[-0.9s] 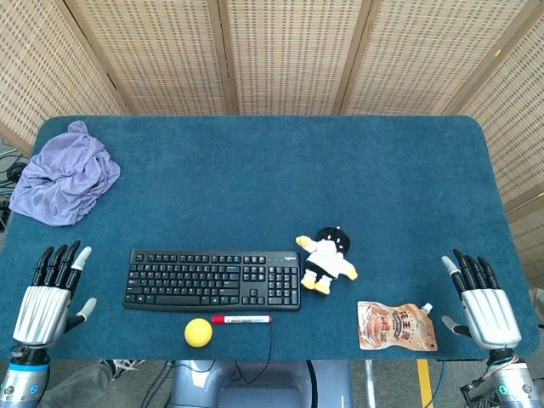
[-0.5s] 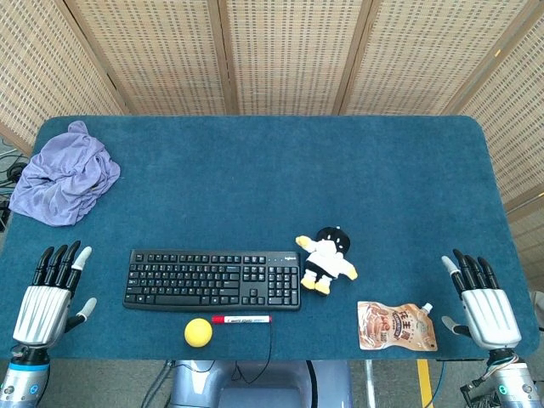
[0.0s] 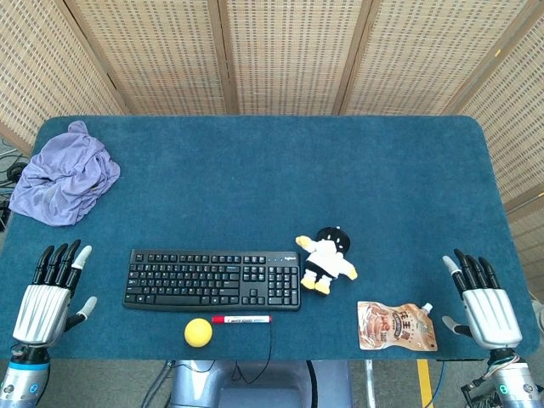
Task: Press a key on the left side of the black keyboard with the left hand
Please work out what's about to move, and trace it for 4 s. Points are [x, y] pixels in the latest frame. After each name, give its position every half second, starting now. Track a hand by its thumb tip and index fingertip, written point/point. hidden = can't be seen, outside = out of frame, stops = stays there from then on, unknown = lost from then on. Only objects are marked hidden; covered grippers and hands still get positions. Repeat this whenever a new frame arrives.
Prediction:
left robot hand: [94, 298]/[89, 247] [95, 292]/[91, 245] [108, 294]/[128, 249] [126, 307]/[153, 272] [133, 313]/[160, 285] [138, 315]/[164, 290] [142, 315]/[167, 291] stops

